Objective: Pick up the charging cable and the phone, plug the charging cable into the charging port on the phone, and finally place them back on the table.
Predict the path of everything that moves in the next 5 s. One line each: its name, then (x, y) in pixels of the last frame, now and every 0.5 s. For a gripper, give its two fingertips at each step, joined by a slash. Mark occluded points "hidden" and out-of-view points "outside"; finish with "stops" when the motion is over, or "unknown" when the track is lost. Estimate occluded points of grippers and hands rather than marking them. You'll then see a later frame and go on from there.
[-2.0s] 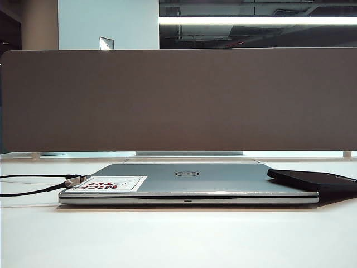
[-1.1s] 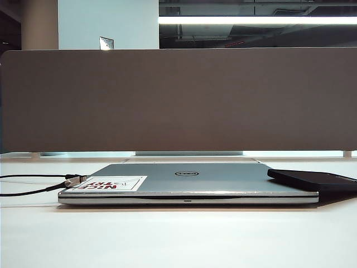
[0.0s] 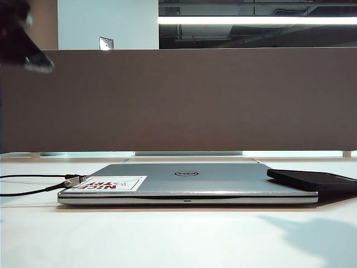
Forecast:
robot's left gripper: (48, 71)/(50, 72) (57, 135)/(59, 136) (51, 169)/(55, 191) (42, 170)/(45, 189) (44, 173)/(48, 192) (53, 156)/(59, 174) (46, 159)/(50, 177) (60, 167)/(61, 186) (53, 168)/(54, 188) (57, 176)/(58, 196) (60, 183)/(62, 204)

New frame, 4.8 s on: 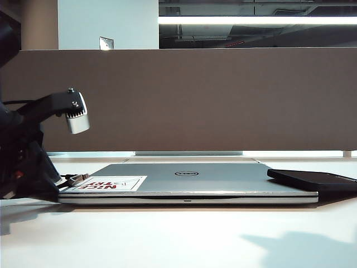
black charging cable: (45, 192) (45, 191) (45, 191) (39, 157) (46, 139) (61, 135) (64, 133) stops
robot's left gripper: (59, 181)/(60, 202) (64, 184)/(65, 202) (62, 196)/(62, 199) (57, 161)/(59, 163) (93, 124)/(96, 123) (126, 111)/(129, 110) stops
robot's right gripper: outside outside outside outside (339, 9)/(340, 9) outside outside (331, 124)/outside (316, 145)/outside (327, 146)/outside (324, 147)/outside

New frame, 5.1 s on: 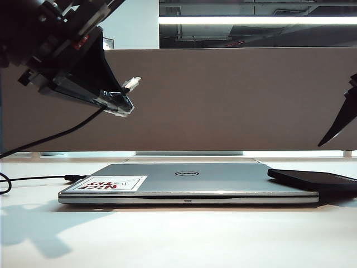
black charging cable: (64, 133) (64, 132) (65, 131) (65, 131) (65, 131) (65, 131) (65, 131) (65, 132) (63, 145) (58, 177) (59, 178)
black smartphone: (319, 182) (319, 182) (318, 182) (316, 181) (316, 181) (305, 170) (300, 163) (308, 156) (335, 125) (344, 143) (352, 174)
robot's left gripper: (127, 110)/(130, 109) (129, 106)/(132, 105) (129, 106)/(132, 105) (129, 106)/(132, 105) (129, 106)/(132, 105) (129, 106)/(132, 105) (129, 106)/(132, 105) (129, 106)/(132, 105) (120, 126)/(123, 125) (98, 176)/(101, 175) (102, 172)/(105, 172)
robot's right gripper: (325, 148)/outside (326, 152)/outside (309, 156)/(349, 203) (305, 155)/(343, 202) (314, 170)/(340, 201) (322, 175)/(330, 185) (320, 166)/(322, 169) (331, 149)/(334, 152) (355, 103)/outside outside outside

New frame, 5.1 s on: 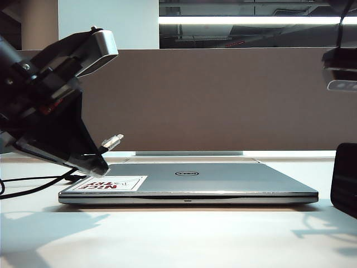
black charging cable: (60, 178) (61, 177) (61, 176) (61, 176) (73, 206) (77, 213) (86, 219) (98, 232) (101, 221) stops
black smartphone: (354, 181) (354, 182) (353, 181) (352, 166) (267, 110) (228, 111) (212, 122) (195, 132) (187, 128) stops
robot's left gripper: (102, 172)/(106, 171) (104, 170)/(107, 170) (106, 167)/(109, 167) (106, 167)/(109, 167) (129, 195)/(133, 195) (135, 204)/(140, 202) (152, 197)/(157, 194) (162, 213)/(168, 210) (176, 190)/(181, 187) stops
robot's right gripper: outside outside outside outside (250, 112)/(252, 114) (216, 109)/(218, 111) (210, 118)/(212, 120) (193, 124)/(194, 127) (182, 124)/(183, 127) stops

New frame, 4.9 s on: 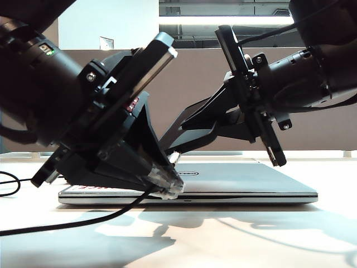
black charging cable: (102, 219) (103, 223) (104, 220) (105, 225) (106, 232) (106, 238) (133, 228) (169, 219) (181, 223) (179, 232) (178, 234)
black smartphone: (189, 127) (190, 130) (192, 128) (191, 131) (190, 134) (190, 137) (244, 125) (316, 112) (334, 134) (328, 160) (328, 173)
robot's left gripper: (176, 191)/(182, 187) (178, 191)/(183, 187) (183, 185)/(188, 181) (184, 185)/(189, 181) (185, 184)/(191, 180) (177, 180)/(207, 158) (194, 109)/(210, 94) (150, 113)/(154, 111) (132, 117)/(135, 115) stops
robot's right gripper: (183, 125)/(184, 128) (181, 127)/(183, 130) (183, 129)/(184, 132) (182, 127)/(183, 130) (180, 129)/(182, 132) (181, 135)/(183, 138) (224, 126)/(226, 128) (321, 115)/(323, 117) (325, 135)/(327, 136) (326, 173)/(328, 175) (335, 169)/(352, 176)

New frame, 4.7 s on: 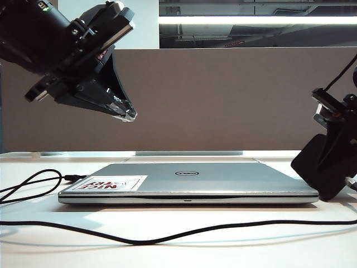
black smartphone: (326, 167) (328, 176) (330, 185) stops
robot's left gripper: (132, 117)/(135, 115) (132, 117)/(135, 115) (114, 63)/(117, 61) (45, 59)/(47, 57) (35, 64)/(37, 62) (35, 125)/(37, 123) (36, 95)/(38, 93) outside outside outside outside
robot's right gripper: (323, 173)/(326, 176) (338, 141)/(355, 148) (350, 55)/(350, 55) outside outside outside stops

